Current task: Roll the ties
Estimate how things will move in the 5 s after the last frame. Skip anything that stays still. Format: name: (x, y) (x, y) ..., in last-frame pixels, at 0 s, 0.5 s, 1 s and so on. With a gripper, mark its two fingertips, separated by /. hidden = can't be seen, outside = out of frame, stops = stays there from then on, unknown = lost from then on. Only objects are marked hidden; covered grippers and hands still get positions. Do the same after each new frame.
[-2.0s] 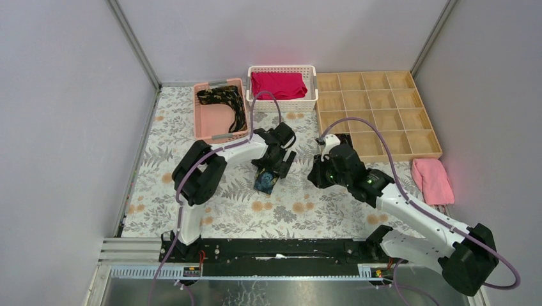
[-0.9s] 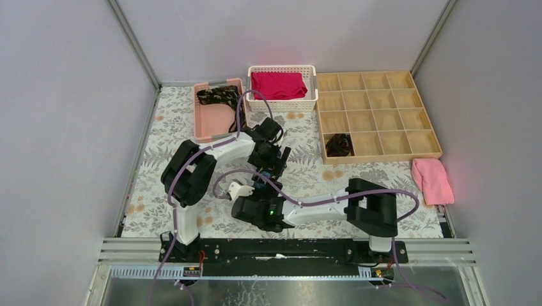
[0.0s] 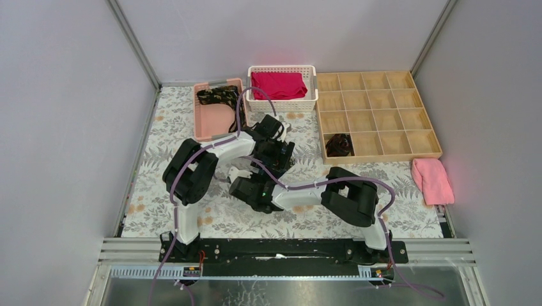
dark blue patterned tie: (277, 168) (279, 166) (280, 159) (274, 166) (267, 178) (271, 174) (274, 175) stops
robot's left gripper: (269, 162)/(287, 168) (269, 161)/(287, 168) (266, 158)/(284, 163) (254, 118)/(274, 119) (228, 129)/(251, 128) (236, 152)/(259, 155) (252, 162)/(272, 170) (262, 170)/(280, 181) (260, 165)/(278, 177) (266, 168)/(283, 180) (272, 169)/(283, 178)
robot's right gripper: (263, 184)/(272, 166) (264, 178)/(271, 166) (264, 176)/(268, 170) (255, 184)/(259, 179) (256, 188)/(260, 187) (265, 167)/(265, 170) stops

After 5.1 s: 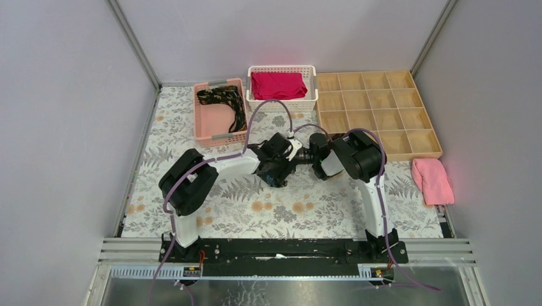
dark blue patterned tie: (275, 176) (282, 175) (288, 175) (294, 174) stops
robot's left gripper: (272, 169)/(283, 179) (275, 169)/(286, 179) (284, 168)/(293, 178) (290, 167)/(299, 176) (290, 166)/(300, 173) stops
robot's right gripper: (267, 166)/(268, 169) (271, 165)/(275, 173) (278, 164)/(286, 172) (285, 162)/(293, 169) (297, 160)/(298, 160) (295, 154)/(302, 156) (308, 146)/(318, 149) (327, 132)/(336, 133) (298, 176)/(307, 171) (287, 198)/(293, 188) (287, 190)/(290, 179)

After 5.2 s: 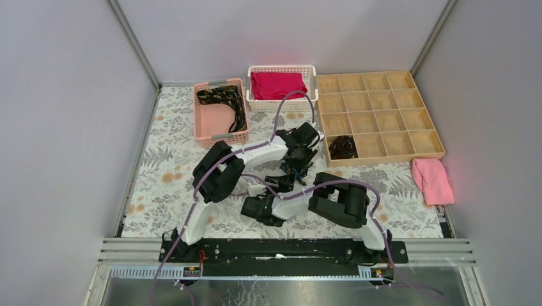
dark blue patterned tie: (295, 171) (294, 169) (293, 167) (293, 166) hidden hidden (300, 157) (297, 165) (293, 177) stops
robot's left gripper: (292, 168)/(298, 172) (292, 168)/(298, 173) (293, 165)/(299, 170) (296, 163)/(301, 168) (296, 162)/(302, 167) (294, 158)/(304, 166) (285, 154)/(298, 159) (277, 123)/(292, 125) (249, 130)/(265, 129) (254, 161)/(268, 160) (277, 173)/(292, 171)
robot's right gripper: (292, 184)/(294, 173) (289, 174)/(290, 163) (290, 171)/(292, 160) (297, 166)/(298, 160) (296, 166)/(297, 161) (294, 168)/(296, 163) (291, 169)/(292, 166) (288, 173)/(290, 171) (283, 179)/(285, 178) (288, 169)/(289, 170) (287, 167)/(287, 168)

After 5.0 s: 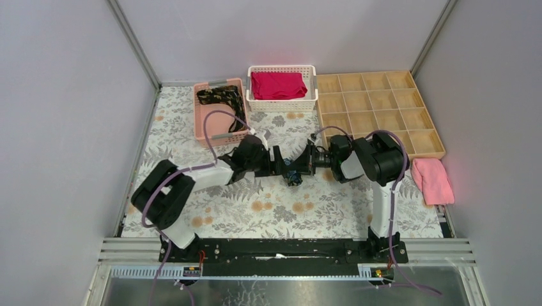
dark blue patterned tie: (293, 172) (290, 176) (283, 175) (285, 164) (290, 160) (289, 160) (287, 159) (284, 159) (294, 164) (284, 177) (278, 178)
robot's left gripper: (275, 172)/(290, 170) (283, 172)/(297, 168) (280, 159)/(297, 157) (259, 141)/(280, 138) (266, 168)/(289, 169) (267, 171)/(289, 170) (265, 161)/(286, 159) (247, 158)/(268, 156) (248, 160)/(270, 159) (216, 161)/(234, 156) (193, 161)/(209, 154)
robot's right gripper: (287, 168)/(287, 169) (288, 165)/(288, 166) (289, 162)/(289, 163) (290, 156)/(290, 157) (290, 154)/(290, 155) (287, 149)/(287, 150) (284, 149)/(284, 150) (285, 150)/(286, 151) (294, 153)/(295, 153) (275, 171)/(276, 169) (265, 189)/(269, 179)

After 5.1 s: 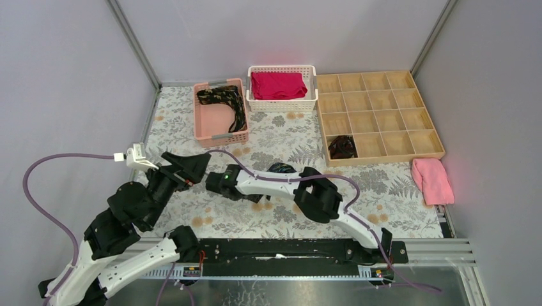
dark blue patterned tie: (277, 178) (275, 178) (274, 178) (274, 178) (269, 180) (270, 179) (270, 179) (268, 179) (262, 178) (274, 168) (278, 168)
robot's left gripper: (193, 161)/(209, 154) (210, 160)/(231, 155) (245, 163)/(268, 161) (244, 164)/(265, 160) (224, 155)/(245, 148) (233, 164)/(253, 160) (241, 169)/(259, 165) stops
robot's right gripper: (264, 191)/(269, 179) (262, 172)/(281, 156) (308, 180)/(319, 177) (293, 180)/(299, 179) (251, 168)/(257, 165) (262, 148)/(277, 141) (289, 177)/(304, 170) (277, 179)/(291, 174) (274, 173)/(278, 172) (287, 159)/(289, 158) (291, 163)/(301, 157)

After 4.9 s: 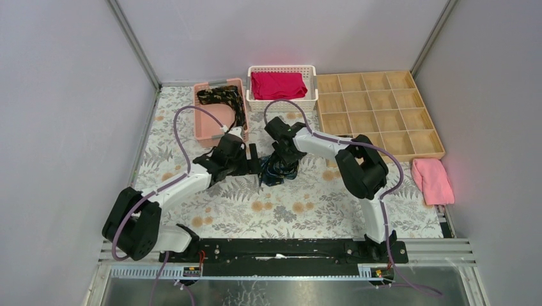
dark blue patterned tie: (278, 168) (278, 168) (278, 168) (278, 168) (279, 168) (280, 171) (275, 174) (277, 188) (287, 190) stops
robot's left gripper: (241, 169)/(261, 167) (244, 170)/(263, 168) (253, 167)/(272, 167) (255, 168)/(261, 168) (263, 167)/(263, 167) (260, 172)/(260, 172) (256, 191)/(256, 191) (264, 220)/(264, 220) (273, 230)/(273, 230) (289, 215)/(289, 215) (296, 196)/(313, 203)
robot's right gripper: (292, 164)/(300, 158) (285, 155)/(301, 148) (290, 157)/(305, 151) (285, 159)/(299, 154) (285, 163)/(295, 159) (294, 156)/(296, 156) (294, 154)/(297, 153) (296, 153)/(298, 152) (299, 152)/(304, 151) (291, 154)/(296, 153) (272, 162)/(277, 160)

